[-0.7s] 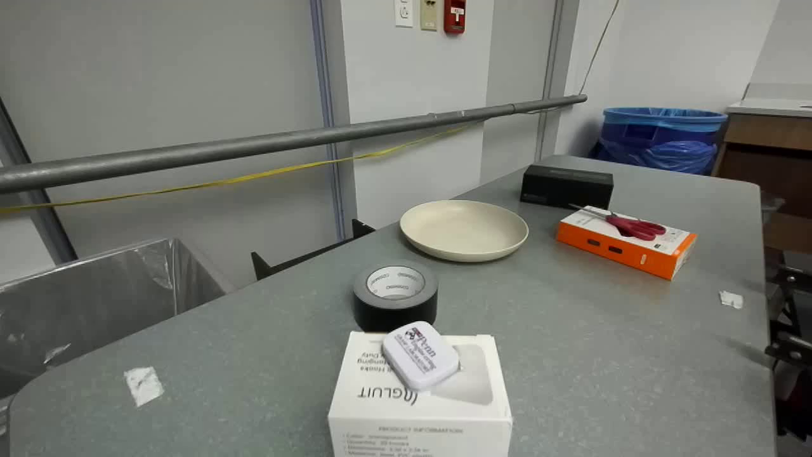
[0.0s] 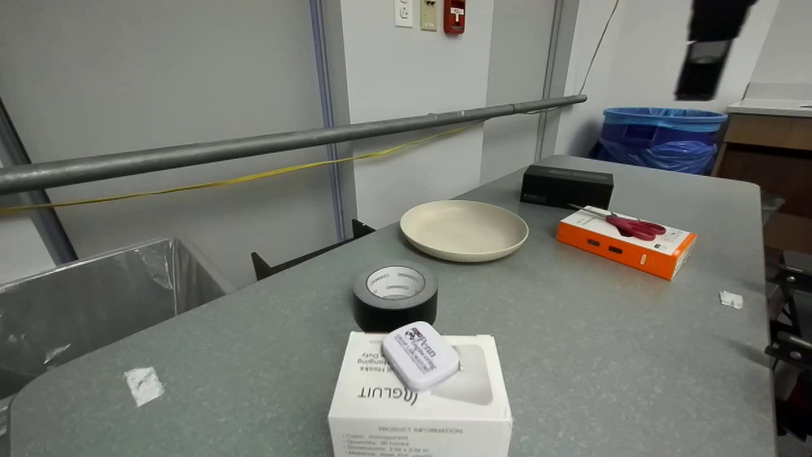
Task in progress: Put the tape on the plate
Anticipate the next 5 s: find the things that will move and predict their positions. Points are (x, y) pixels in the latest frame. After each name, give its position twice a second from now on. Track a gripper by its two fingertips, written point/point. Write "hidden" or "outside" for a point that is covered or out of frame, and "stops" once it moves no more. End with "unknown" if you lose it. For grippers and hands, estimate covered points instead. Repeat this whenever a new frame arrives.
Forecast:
black tape roll: (395, 298) (395, 298) (395, 298) (395, 298) (395, 298) (394, 298) (389, 297) (384, 296) (394, 279) (428, 236) (459, 212)
black robot gripper: (691, 100)/(704, 98) (633, 121)/(655, 112) (574, 141)/(605, 126) (524, 178)/(561, 159) (474, 215)/(516, 193) (431, 248)/(476, 224) (417, 264)/(450, 247) (402, 279)/(424, 270) (408, 272)/(423, 269) (443, 231)/(458, 232) (474, 210)/(488, 214)

